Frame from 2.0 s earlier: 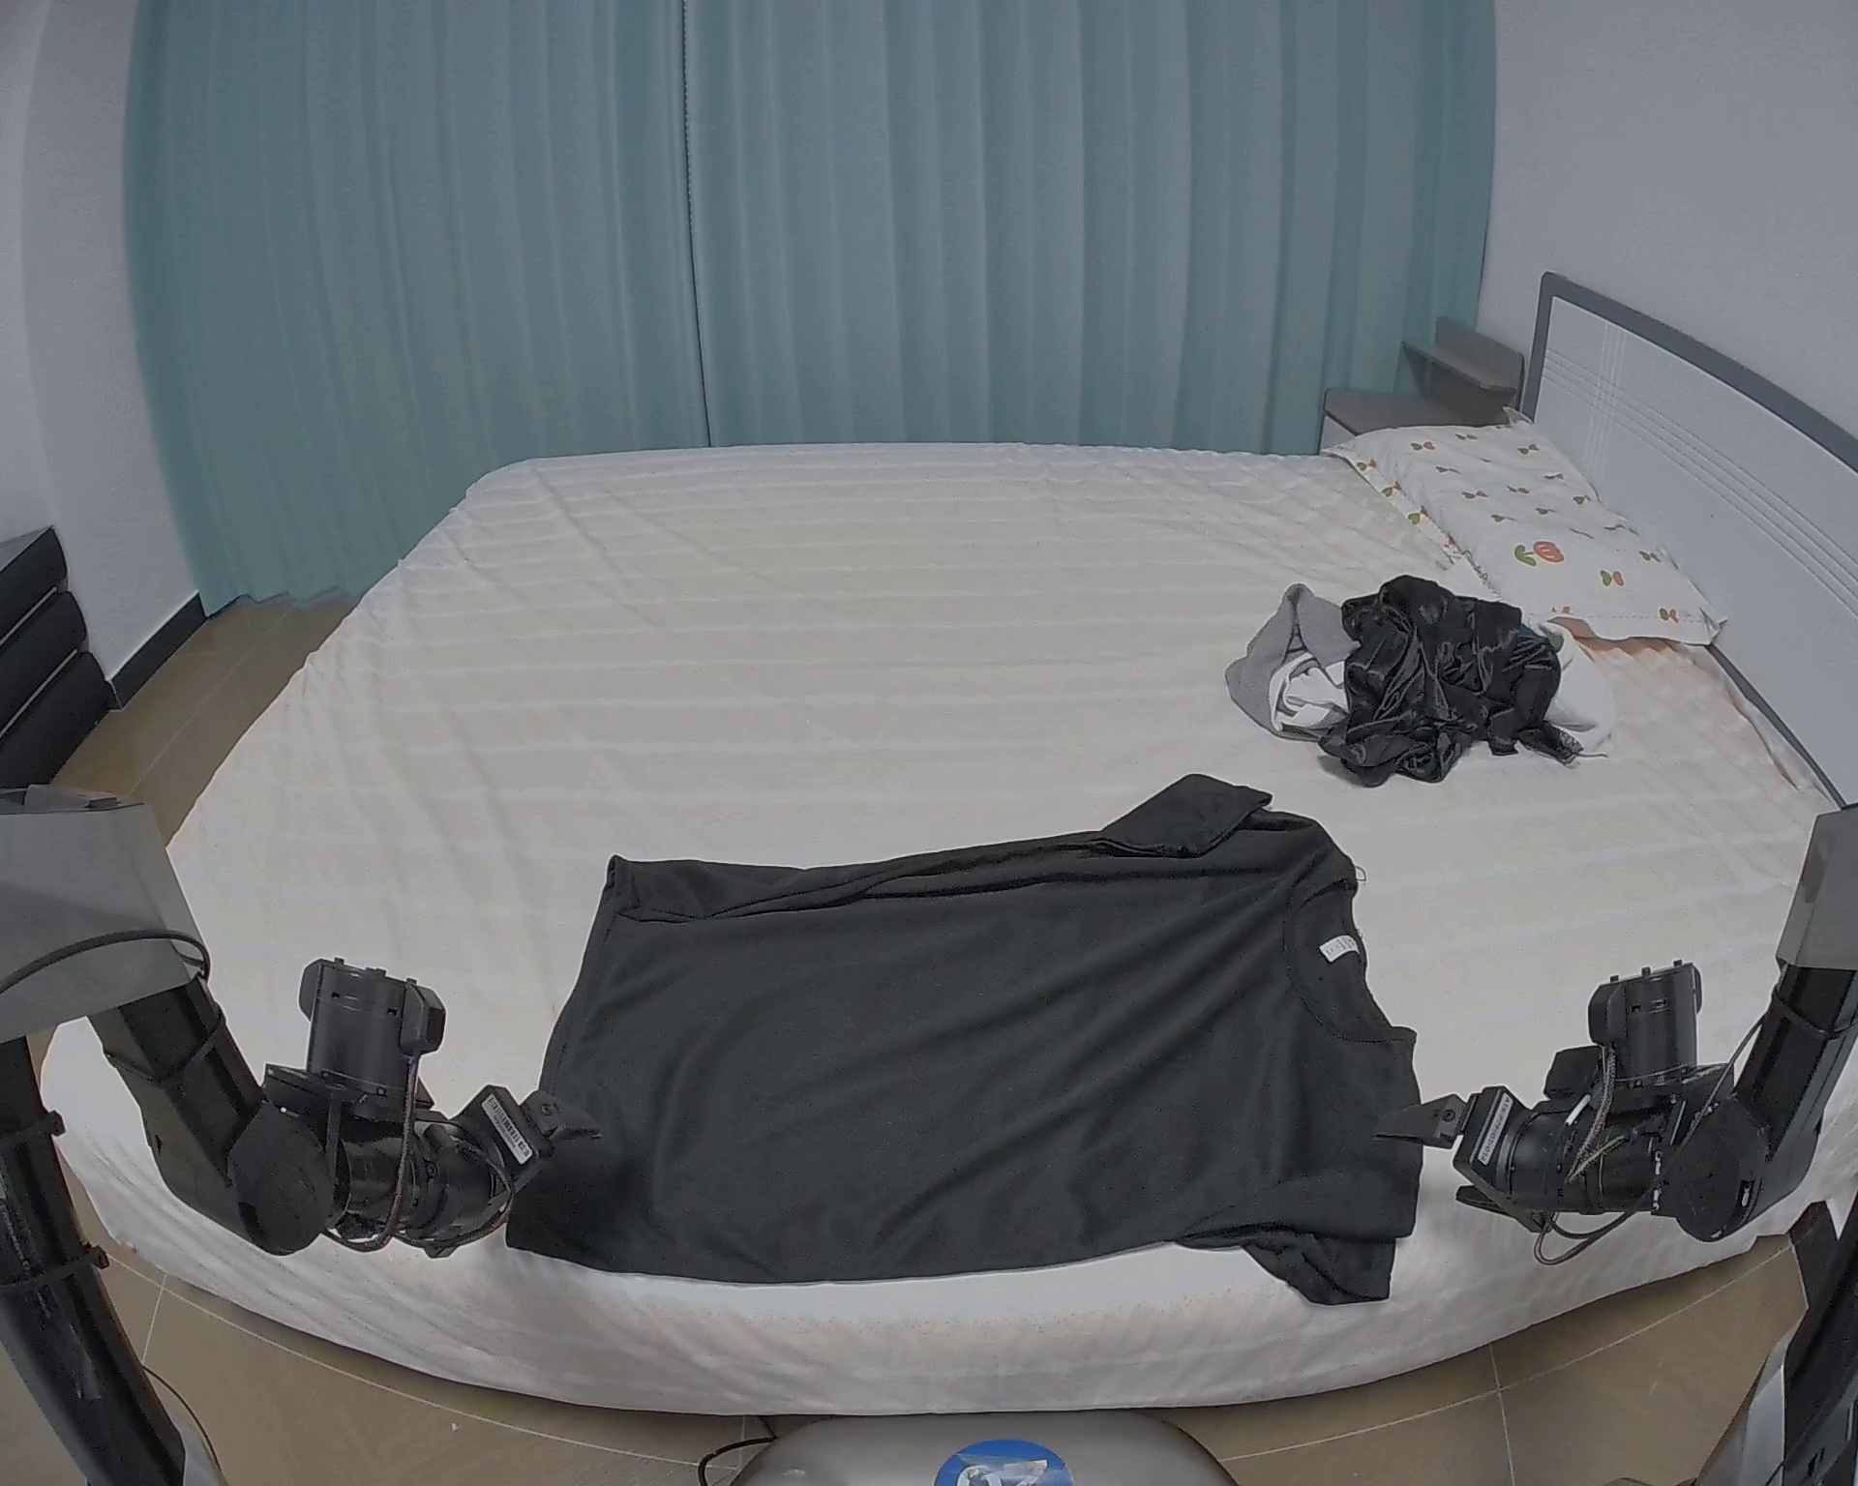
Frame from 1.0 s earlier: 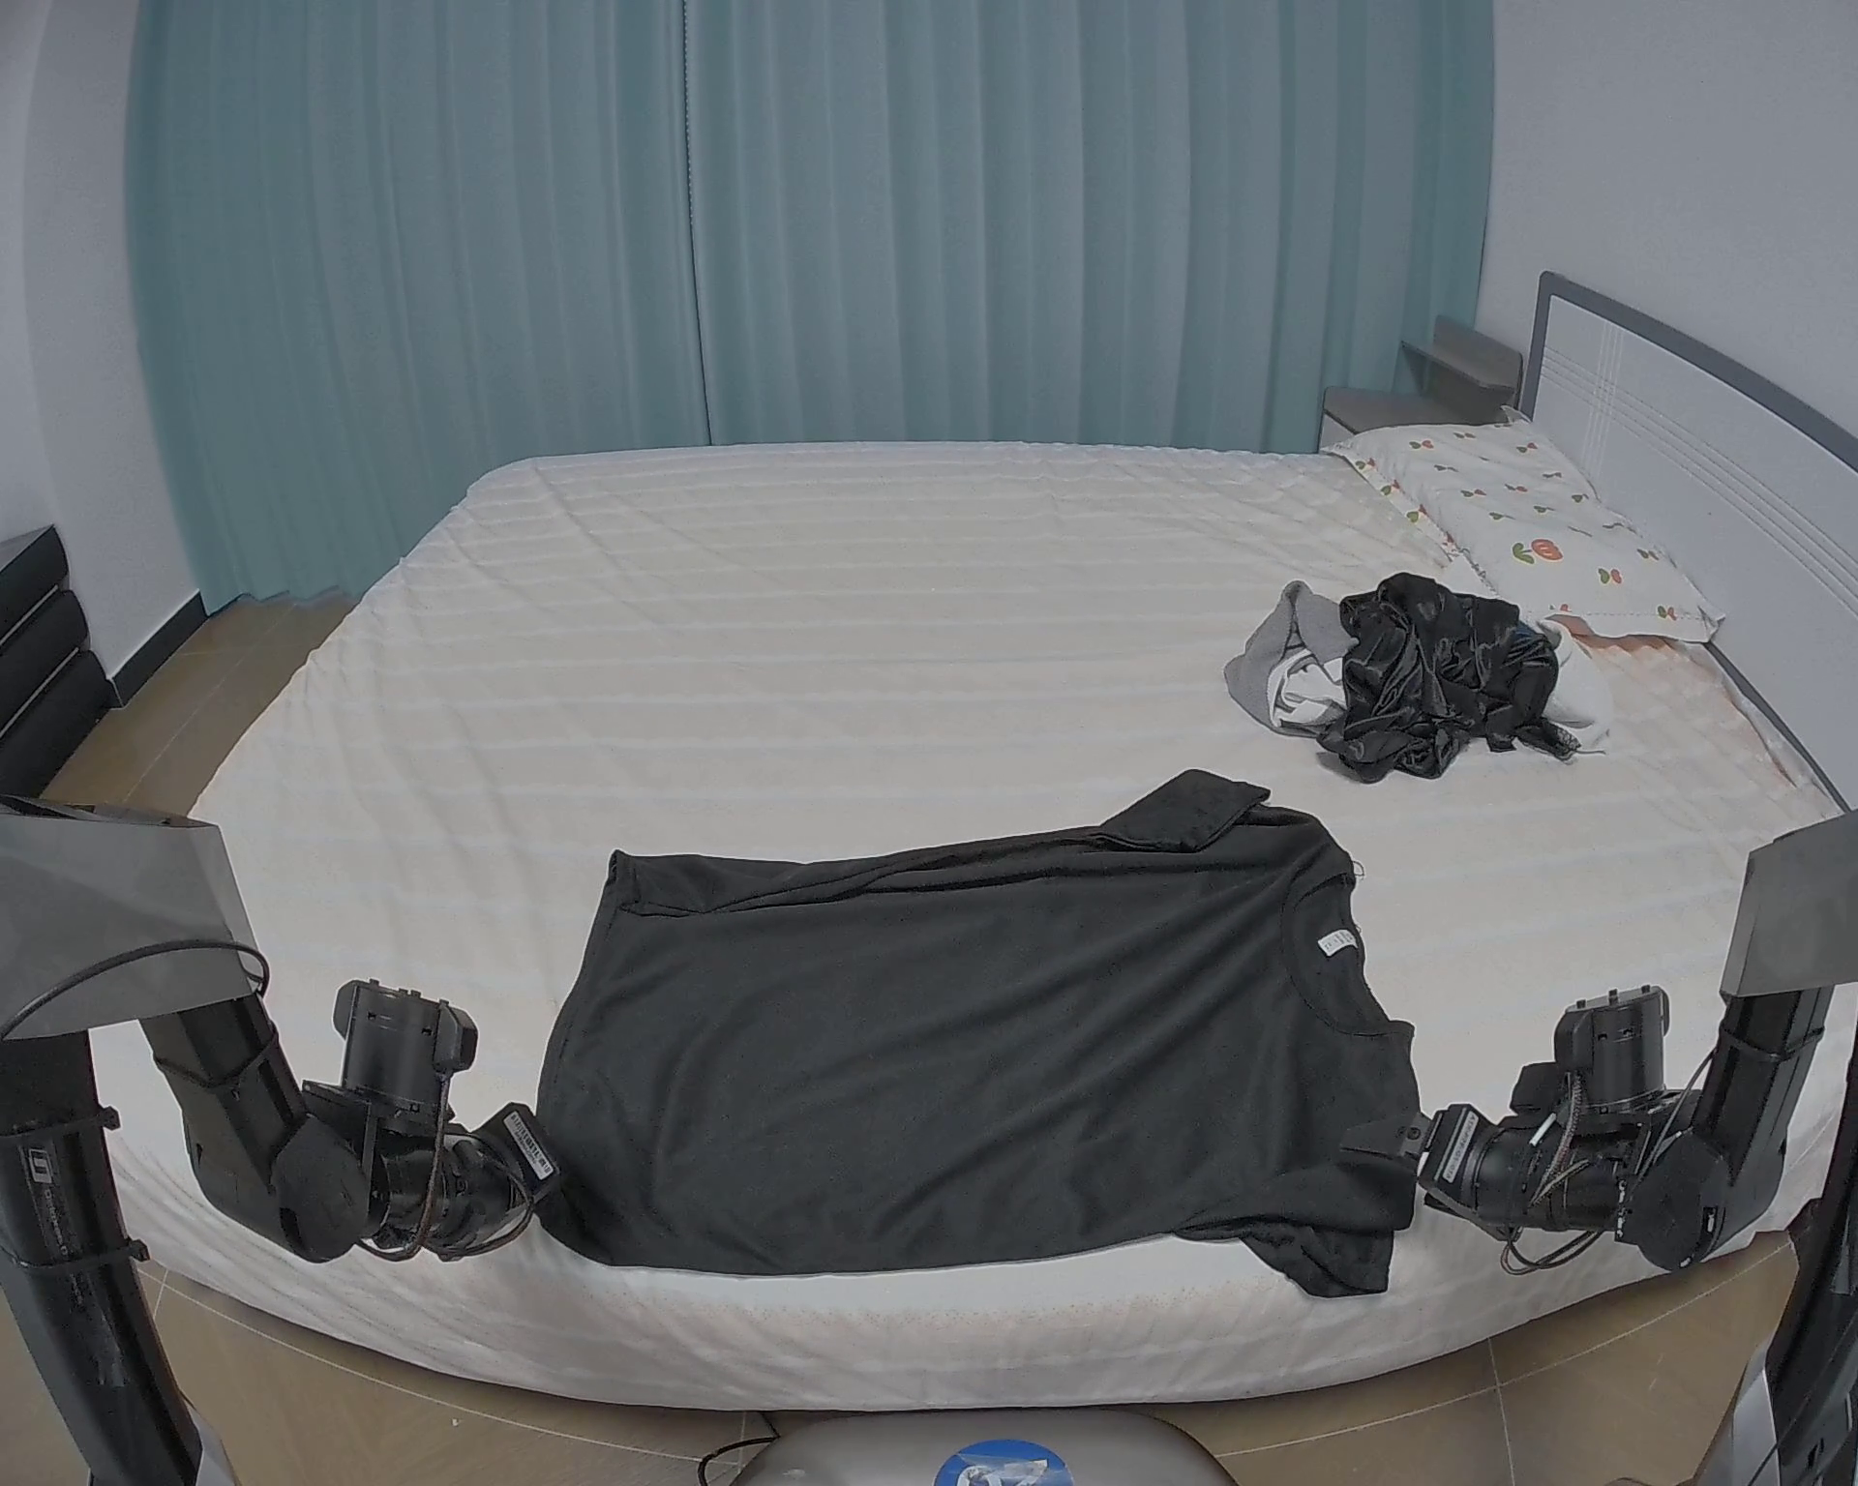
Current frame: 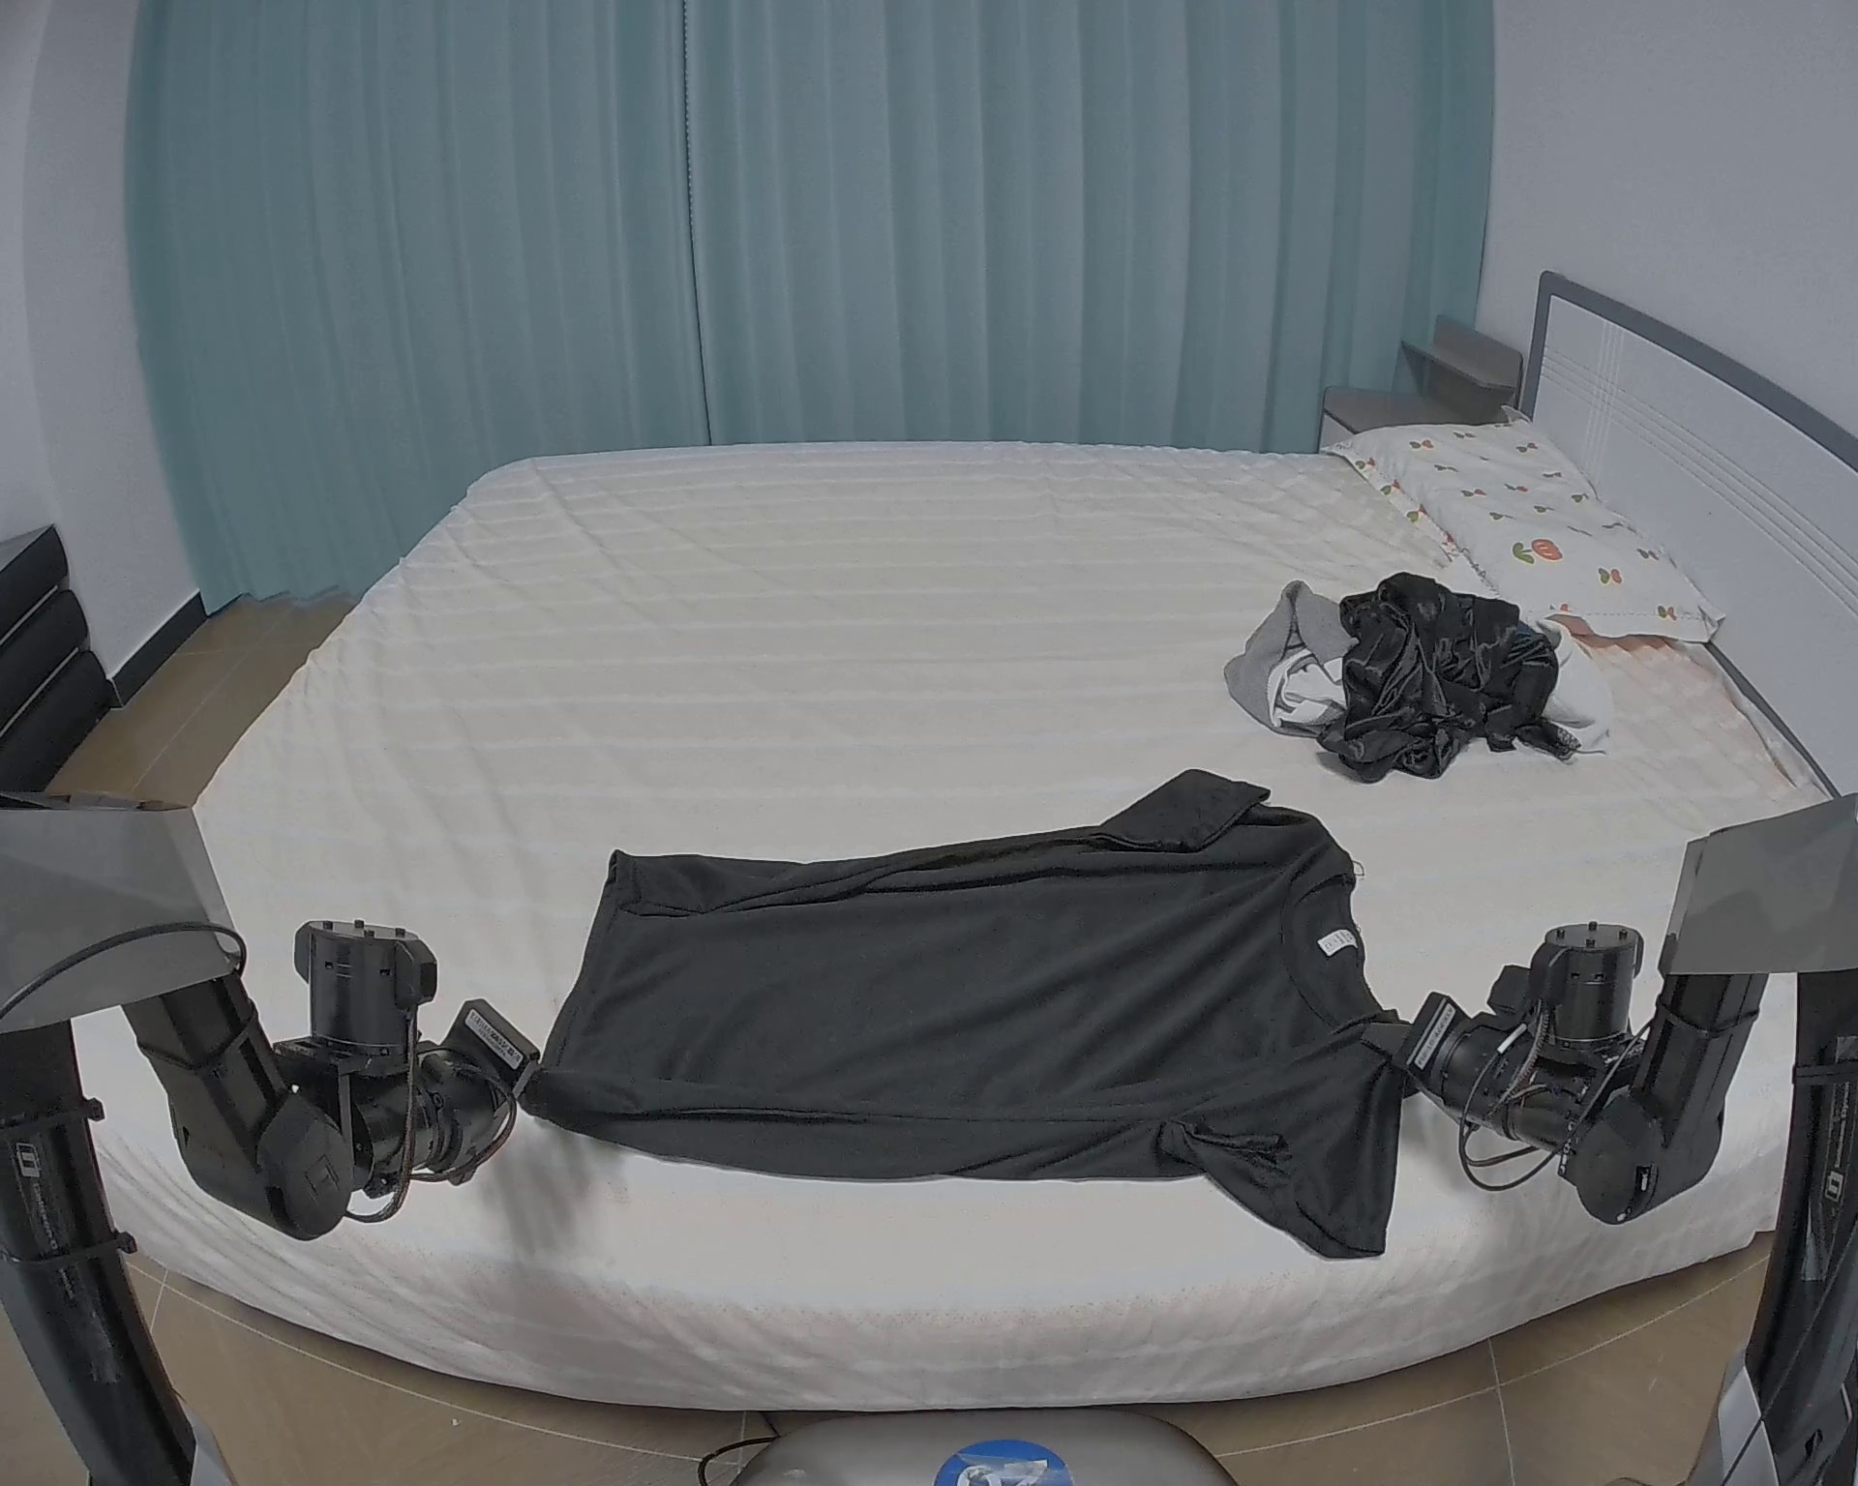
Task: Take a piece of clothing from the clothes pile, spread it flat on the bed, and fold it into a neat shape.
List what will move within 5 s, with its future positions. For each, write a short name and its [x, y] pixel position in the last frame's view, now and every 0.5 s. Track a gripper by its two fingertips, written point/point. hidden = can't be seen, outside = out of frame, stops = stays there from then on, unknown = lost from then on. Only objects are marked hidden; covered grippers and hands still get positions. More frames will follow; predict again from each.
robot's right gripper: [1371, 1021]/[1375, 1025] [1403, 983]/[1406, 987] [1367, 983]/[1412, 1023] [1371, 946]/[1433, 1007] [1250, 1014]/[1322, 1061] [1199, 1055]/[1275, 1096] [1183, 1170]/[1263, 1197] [1211, 1141]/[1290, 1163] [1193, 1040]/[1274, 1074] [1189, 1065]/[1267, 1098] [1176, 1181]/[1261, 1197]

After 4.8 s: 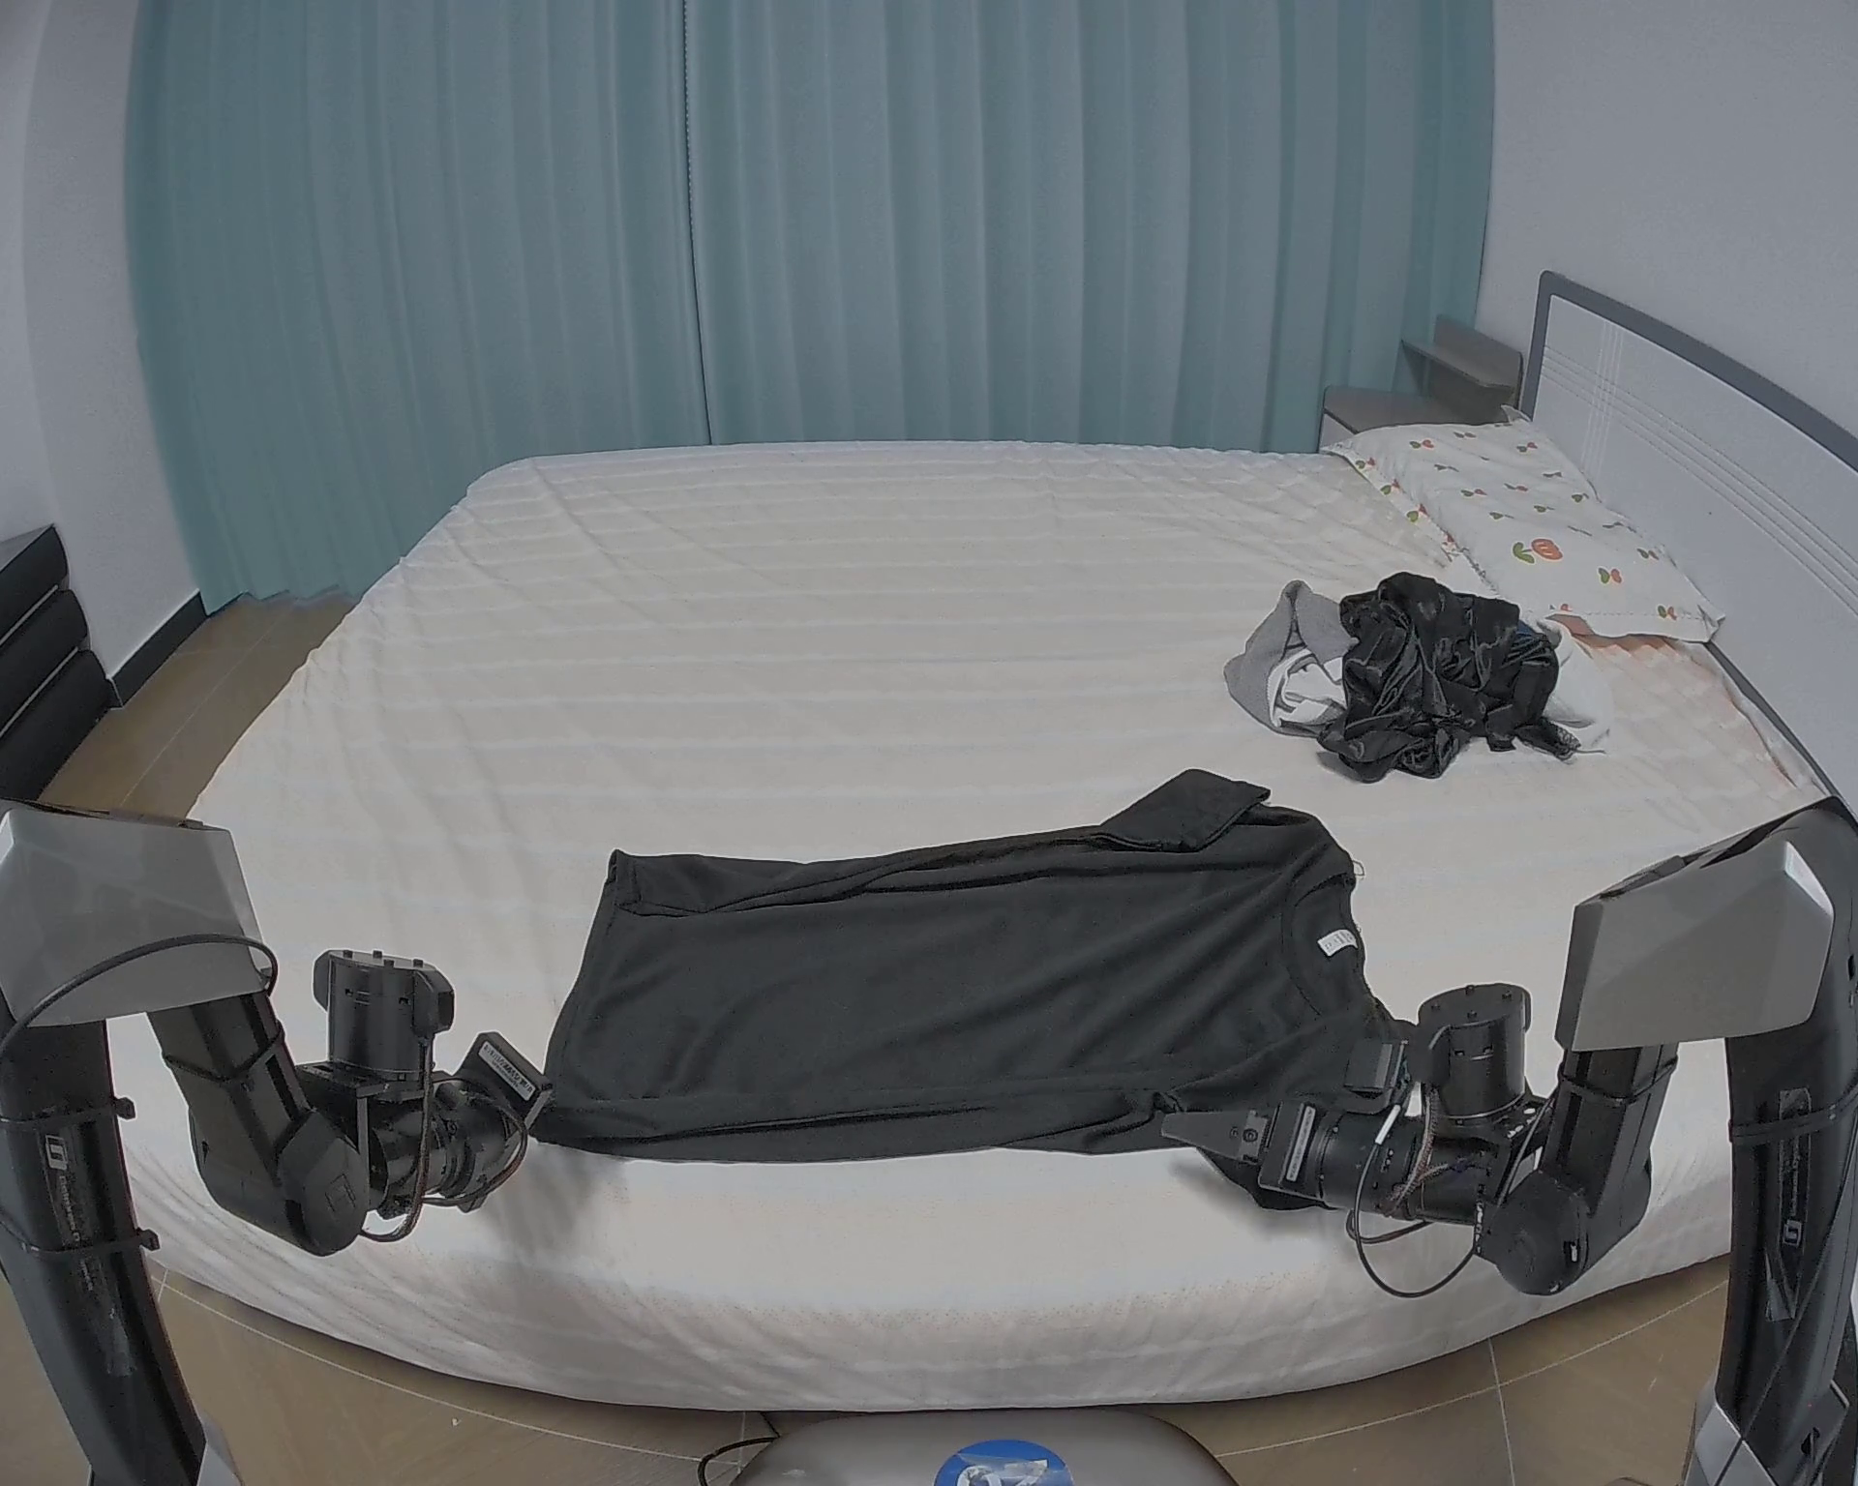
black T-shirt: [1004, 995] [1004, 998] [1004, 998] [1006, 1000] [1007, 1001] [1007, 1001] [1007, 1001] [1007, 1003] [1007, 1004] [1006, 1023] [1007, 1059]
robot's left gripper: [545, 1104]/[548, 1098] [545, 1104]/[548, 1099] [545, 1104]/[548, 1098] [545, 1103]/[548, 1098] [545, 1105]/[548, 1099] [544, 1105]/[548, 1099] [544, 1105]/[548, 1099] [545, 1104]/[548, 1099] [540, 1117]/[544, 1112] [523, 1141]/[528, 1137] [506, 1254]/[512, 1251]
robot's right gripper: [1171, 1125]/[1253, 1150] [1196, 1193]/[1281, 1198] [1213, 1110]/[1293, 1123] [1138, 1110]/[1218, 1131] [1145, 1184]/[1229, 1201] [1297, 1107]/[1369, 1141] [1334, 1076]/[1408, 1105] [1319, 1080]/[1393, 1099] [1391, 1110]/[1395, 1111] [1442, 1104]/[1446, 1106] [1482, 1151]/[1486, 1152]

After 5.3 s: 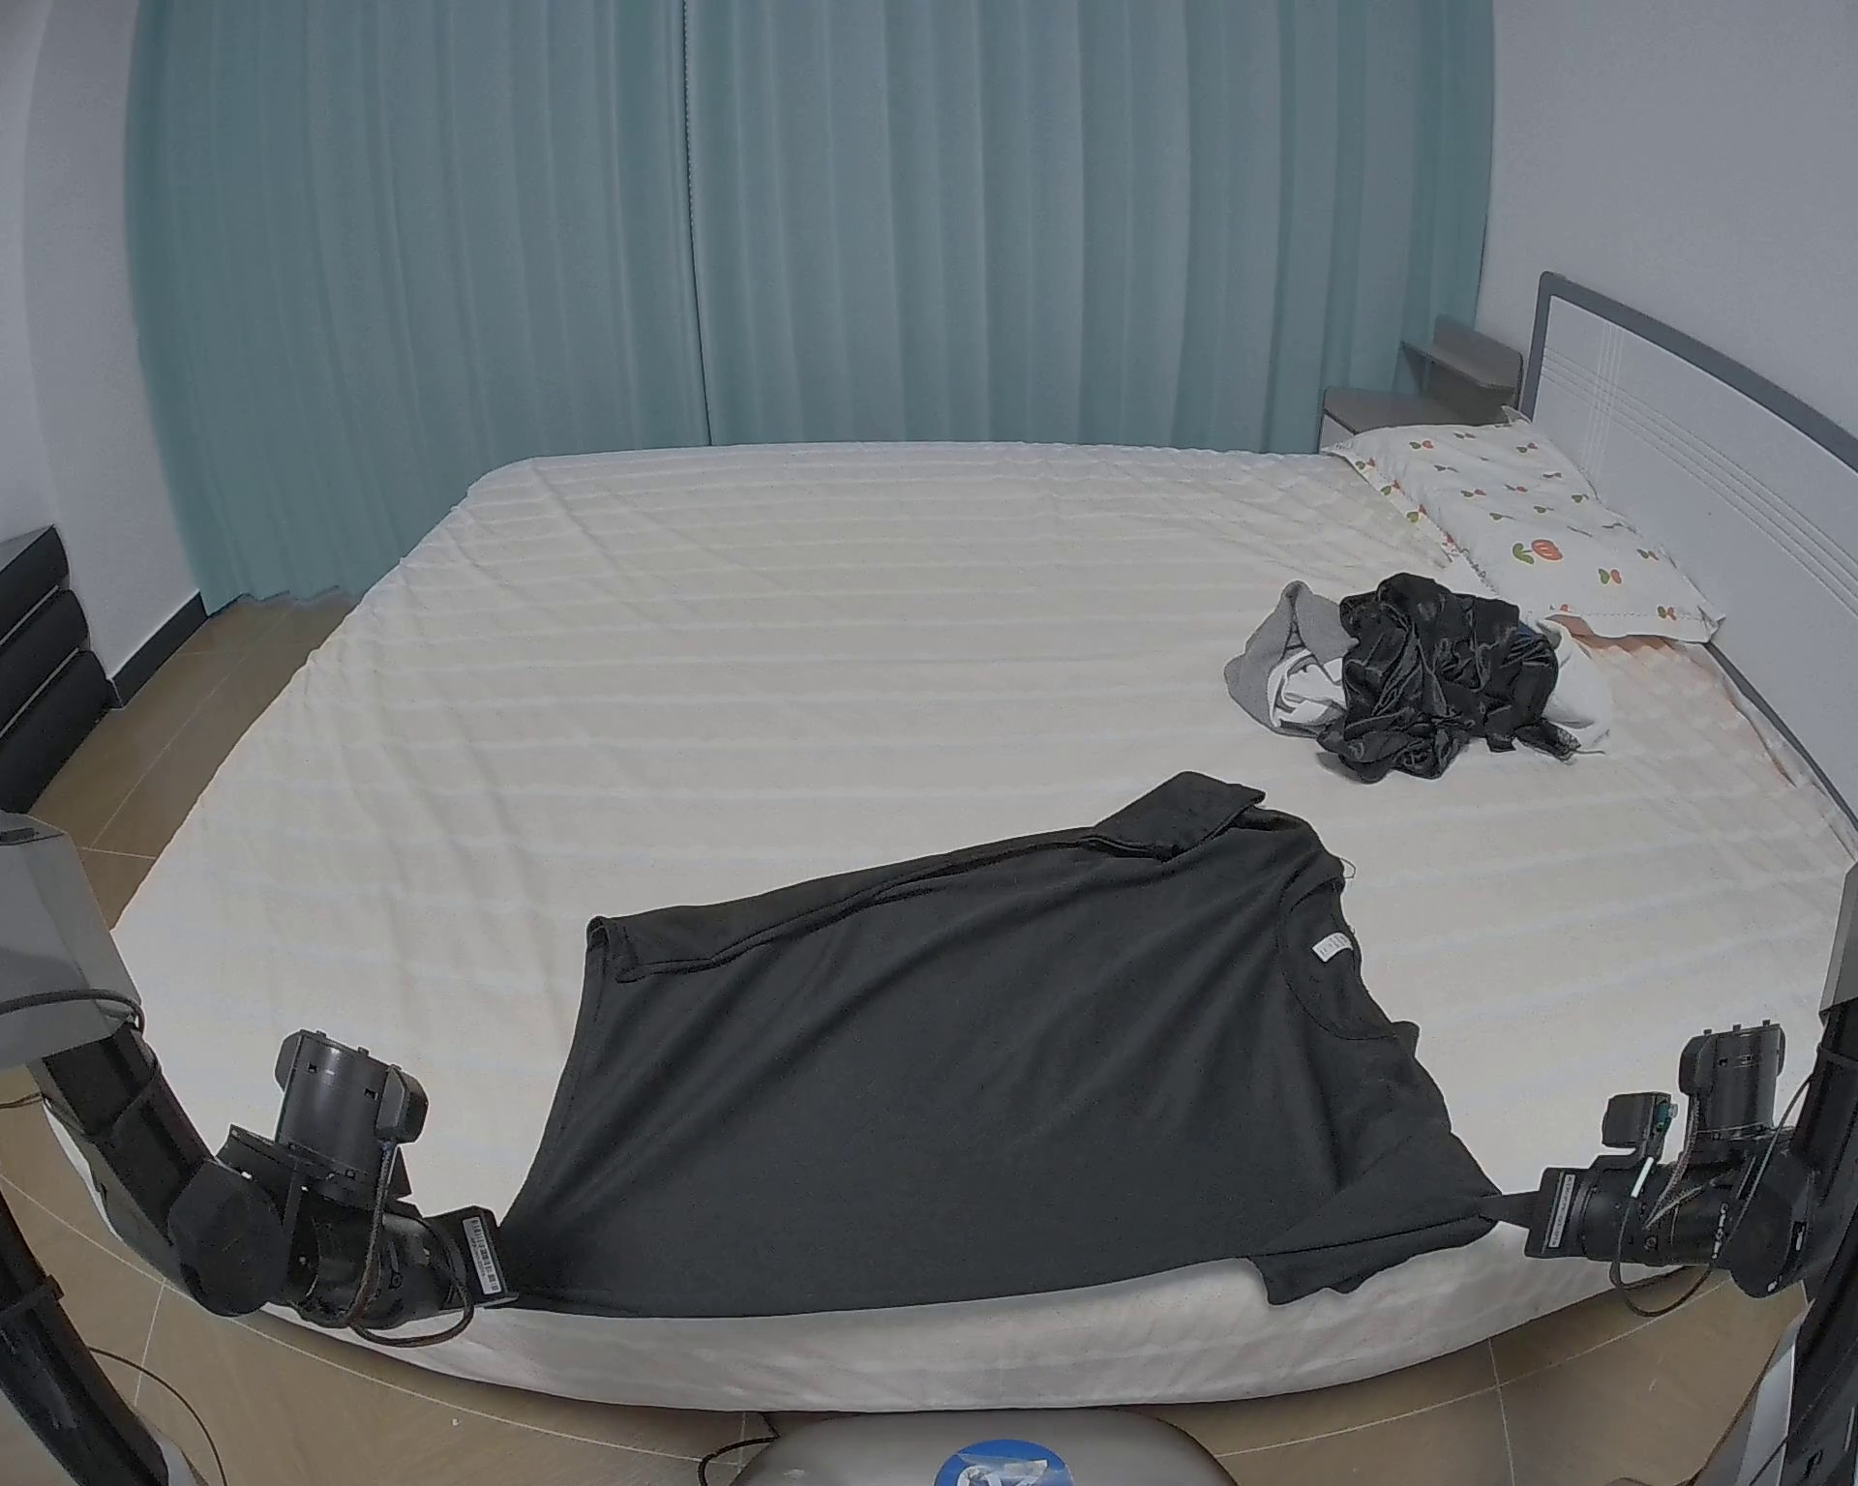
black T-shirt: [1010, 1083] [1004, 1106] [1007, 1106] [1007, 1106] [1007, 1106] [1012, 1105] [1035, 1104] [1054, 1123] [1055, 1137] [1056, 1150] [1050, 1151]
robot's left gripper: [485, 1277]/[492, 1276] [484, 1324]/[491, 1323] [437, 1340]/[559, 1331] [471, 1255]/[588, 1209] [527, 1169]/[618, 1090] [514, 1152]/[597, 1066] [516, 1146]/[598, 1058] [541, 1106]/[617, 1010] [588, 1043]/[669, 947] [635, 1028]/[719, 940] [625, 890]/[630, 885]
robot's right gripper: [1495, 1195]/[1500, 1195] [1495, 1225]/[1500, 1225] [1456, 1238]/[1513, 1235] [1425, 1149]/[1506, 1166] [1402, 1131]/[1480, 1155] stops

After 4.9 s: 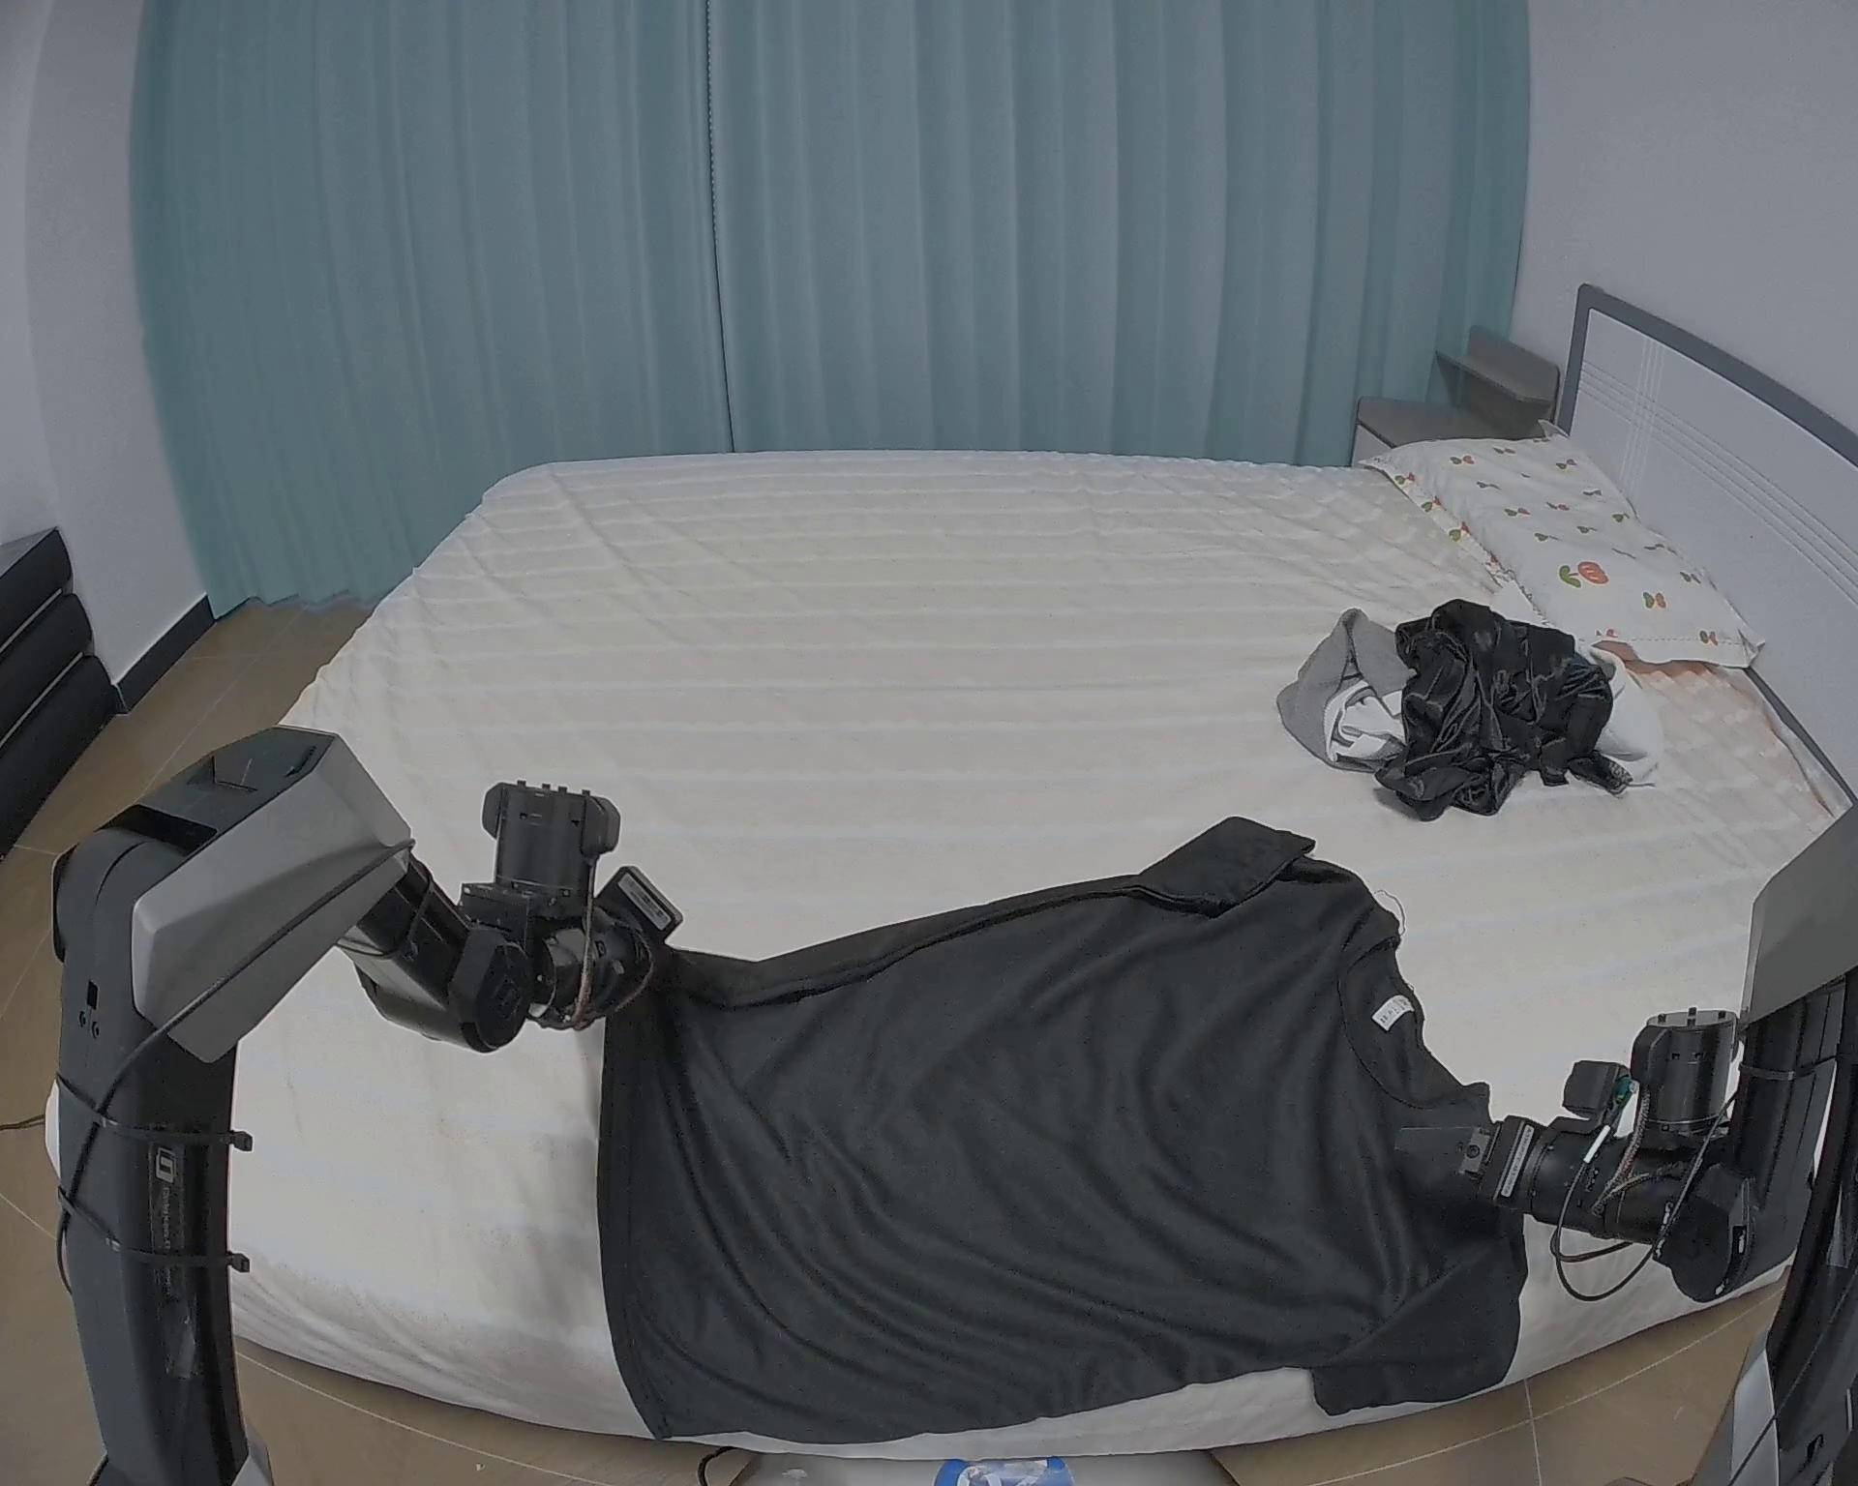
black T-shirt: [1057, 1161] [1025, 1112] [1022, 1114] [1010, 1114] stops
robot's left gripper: [638, 921]/[642, 916] [609, 809]/[613, 804] [574, 879]/[635, 807] [538, 880]/[599, 787] [521, 806]/[563, 698] [526, 890]/[571, 778] [514, 1047]/[575, 949] [539, 1205]/[624, 1149] [545, 1281]/[651, 1250] [562, 1271]/[591, 1263] [514, 1289]/[521, 1288]

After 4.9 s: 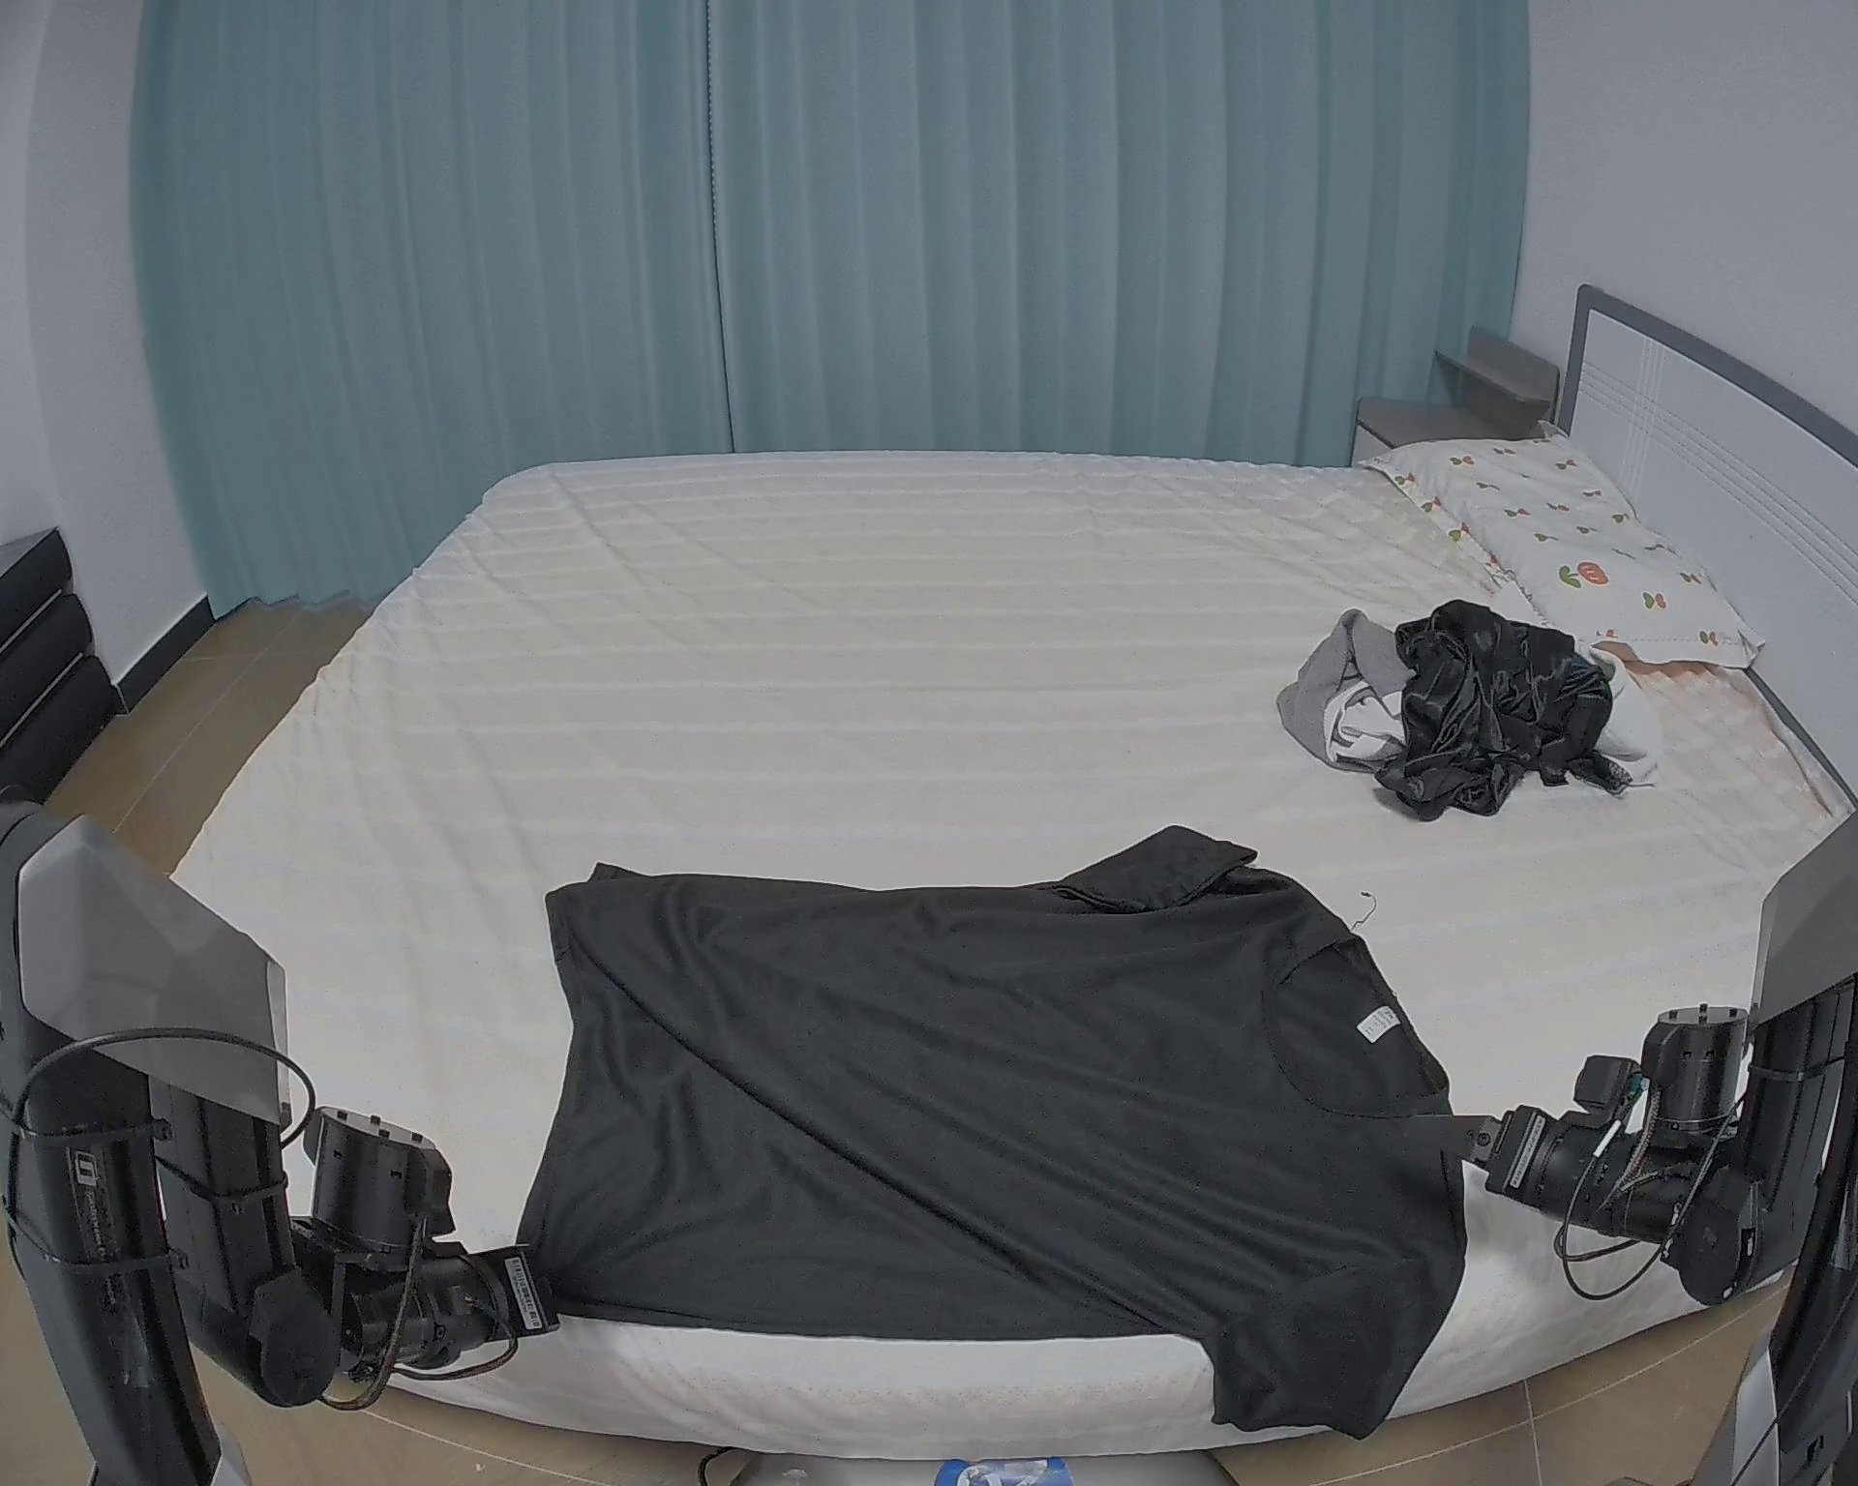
black T-shirt: [1004, 1117] [981, 1123] [975, 1126] [978, 1126] [983, 1128] [980, 1134] [974, 1144] [972, 1146] [972, 1146] [974, 1146] [1012, 1150]
robot's left gripper: [528, 1287]/[536, 1286] [473, 1300]/[481, 1299] [470, 1310]/[478, 1310] [466, 1312]/[474, 1312] [466, 1313]/[474, 1314] [460, 1328]/[468, 1328] [446, 1344]/[454, 1345] [428, 1338]/[475, 1343] [385, 1284]/[510, 1288] [402, 1256]/[516, 1255] [407, 1249]/[515, 1231]
robot's right gripper: [1416, 1116]/[1486, 1152] [1402, 1139]/[1474, 1172] [1359, 1184]/[1433, 1210] [1433, 1188]/[1438, 1190] [1458, 1181]/[1463, 1182] [1456, 1226]/[1462, 1226] [1453, 1248]/[1458, 1248] [1419, 1231]/[1488, 1231] [1430, 1105]/[1510, 1132] [1364, 1019]/[1444, 1052] [1299, 934]/[1382, 980]

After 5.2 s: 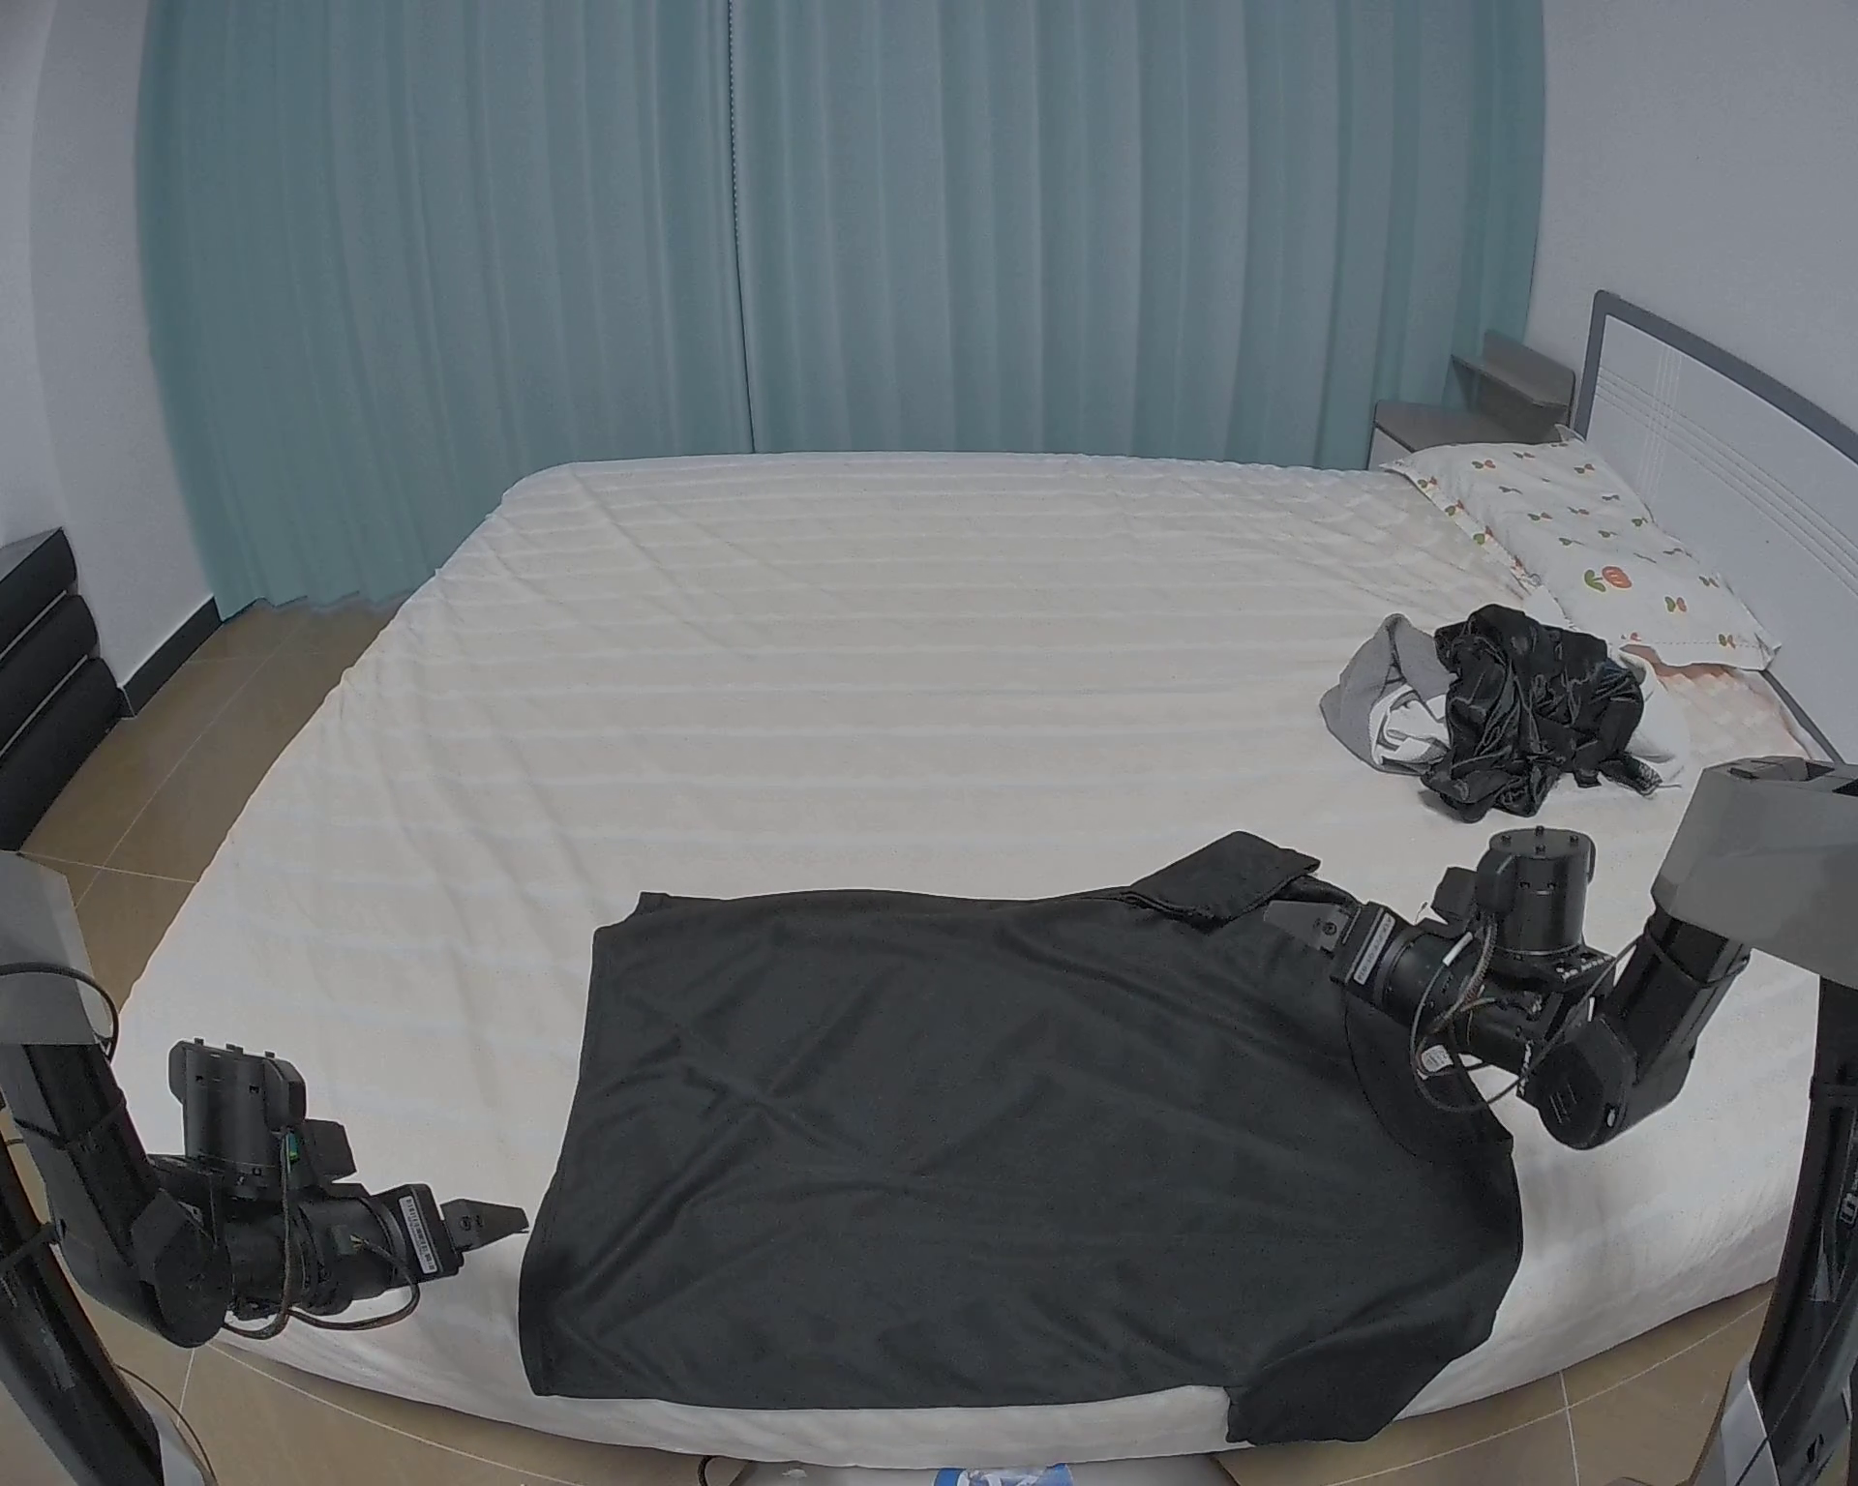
robot's left gripper: [423, 1245]/[526, 1214] [454, 1251]/[555, 1211] [462, 1262]/[563, 1223] [463, 1268]/[563, 1227] [464, 1270]/[564, 1228] [465, 1271]/[565, 1229] [466, 1273]/[566, 1231] [467, 1274]/[567, 1232] [468, 1276]/[568, 1234] [471, 1281]/[571, 1240] [479, 1290]/[578, 1249]
robot's right gripper: [1277, 886]/[1356, 944] [1211, 863]/[1291, 928] [1170, 858]/[1250, 920] [1156, 707]/[1222, 772] [1168, 719]/[1236, 778] [1224, 742]/[1301, 788] [1235, 802]/[1291, 829] [1299, 802]/[1303, 804] [1290, 796]/[1330, 818] [1314, 826]/[1392, 871] [1358, 920]/[1437, 975]

